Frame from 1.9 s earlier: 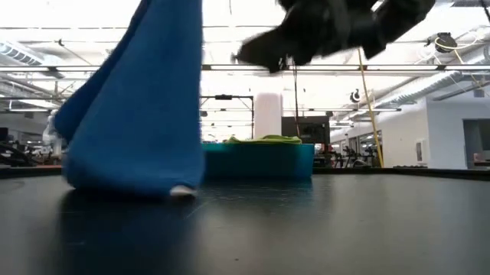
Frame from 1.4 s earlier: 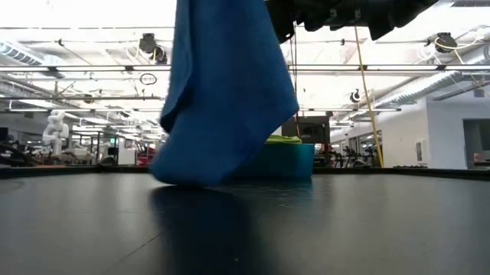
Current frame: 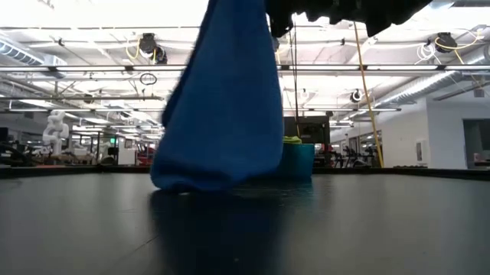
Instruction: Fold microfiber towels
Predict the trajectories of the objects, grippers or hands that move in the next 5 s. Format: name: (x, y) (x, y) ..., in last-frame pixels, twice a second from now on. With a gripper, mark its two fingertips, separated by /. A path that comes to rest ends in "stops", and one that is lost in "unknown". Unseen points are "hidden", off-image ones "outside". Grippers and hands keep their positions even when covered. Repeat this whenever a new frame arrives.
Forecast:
blue microfiber towel: (225, 95) (237, 87) (232, 83) (231, 86) (227, 83) (266, 57) (282, 76) (283, 127) (283, 158) stops
left gripper: outside outside outside outside outside outside outside outside (195, 119)/(199, 117) (193, 124)/(197, 122) (183, 134)/(187, 132)
right gripper: (247, 14)/(247, 20) (259, 27)/(259, 37) (259, 46)/(260, 58) (268, 80)/(273, 75) (281, 78)/(283, 76) outside outside outside (351, 125)/(348, 122) (360, 123)/(356, 120) (382, 131)/(378, 128)

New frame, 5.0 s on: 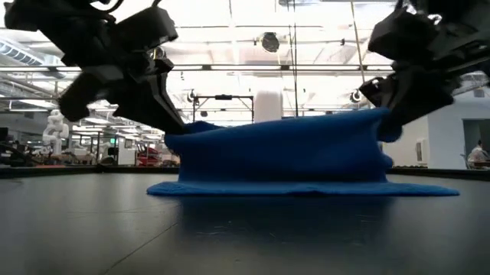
blue microfiber towel: (287, 158) (295, 174) (305, 184) (305, 184) (305, 184) (310, 172) (316, 159) (316, 154) (314, 153) (310, 150) (299, 142)
left gripper: (183, 134)/(187, 132) (181, 149)/(186, 144) (189, 114)/(197, 110) (199, 154)/(206, 148) (255, 144)/(256, 141) (286, 120)/(284, 124) (317, 96)/(311, 107) (331, 78)/(322, 94) (332, 76)/(326, 86) (329, 78)/(327, 80) (318, 67)/(315, 69)
right gripper: (382, 131)/(378, 128) (412, 144)/(398, 133) (410, 147)/(389, 150) (368, 162)/(361, 161) (400, 178)/(387, 173) (372, 137)/(364, 134) (345, 97)/(341, 95) (332, 79)/(331, 78) (329, 75)/(328, 74) (334, 77)/(333, 77) (358, 95)/(362, 100)

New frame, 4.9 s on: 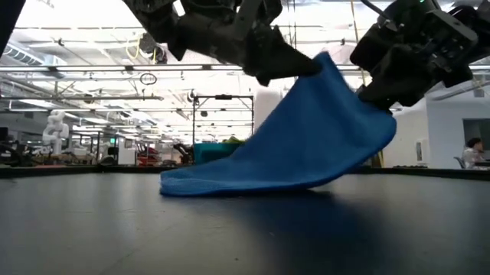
blue microfiber towel: (302, 144) (288, 135) (296, 108) (332, 71) (311, 109) (284, 139) (281, 140) (283, 147) (282, 165) (274, 175) (271, 177)
left gripper: (321, 69)/(318, 71) (305, 58)/(303, 60) (296, 51)/(293, 53) outside (247, 67)/(246, 69) (246, 81)/(245, 82) (240, 96)/(240, 96) (232, 115)/(234, 113) (233, 140)/(237, 136) (243, 128)/(245, 126) (249, 137)/(237, 144)
right gripper: (358, 97)/(363, 103) (357, 86)/(361, 88) (357, 79)/(359, 79) outside (335, 71)/(337, 71) (323, 83)/(325, 83) (322, 100)/(324, 99) (332, 120)/(333, 118) (334, 146)/(332, 143) (324, 147)/(322, 143) (309, 155)/(307, 149)

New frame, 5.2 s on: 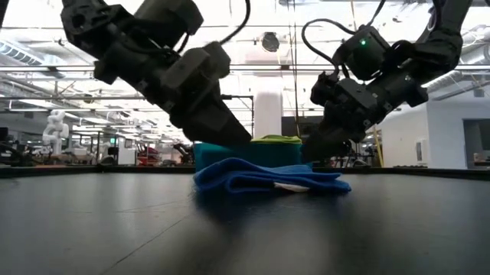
blue microfiber towel: (269, 178) (269, 178) (268, 170) (266, 156) (264, 139) (257, 98) (255, 89) (258, 109) (258, 109) (257, 113) (257, 120)
left gripper: (251, 140)/(234, 151) (252, 145)/(228, 156) (253, 137)/(225, 154) (250, 127)/(224, 147) (243, 118)/(227, 125) (243, 70)/(235, 73) (246, 59)/(241, 59) (247, 88)/(243, 87) (247, 86)/(243, 85) (247, 91)/(242, 91) (247, 100)/(242, 100)
right gripper: (303, 158)/(301, 151) (301, 168)/(296, 163) (292, 152)/(290, 149) (285, 117)/(286, 116) (285, 100)/(286, 99) (284, 65)/(286, 64) (285, 59)/(287, 58) (284, 83)/(286, 82) (283, 84)/(285, 83) (282, 89)/(284, 88) (281, 95)/(283, 95)

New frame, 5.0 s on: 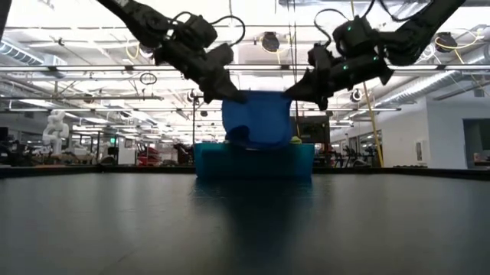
blue microfiber towel: (257, 120) (256, 130) (259, 137) stops
left gripper: (247, 100)/(242, 100) (241, 119)/(236, 119) (239, 127)/(232, 128) (223, 50)/(220, 52) (157, 0)/(153, 0) (123, 5)/(122, 2) (109, 15)/(107, 12) (115, 50)/(113, 47) (115, 58)/(113, 55) stops
right gripper: (281, 95)/(283, 95) (284, 126)/(286, 125) (282, 128)/(286, 127) (305, 73)/(306, 71) (359, 40)/(360, 37) (381, 32)/(382, 31) (394, 21)/(395, 18) (381, 42)/(382, 39) (375, 65)/(377, 62) stops

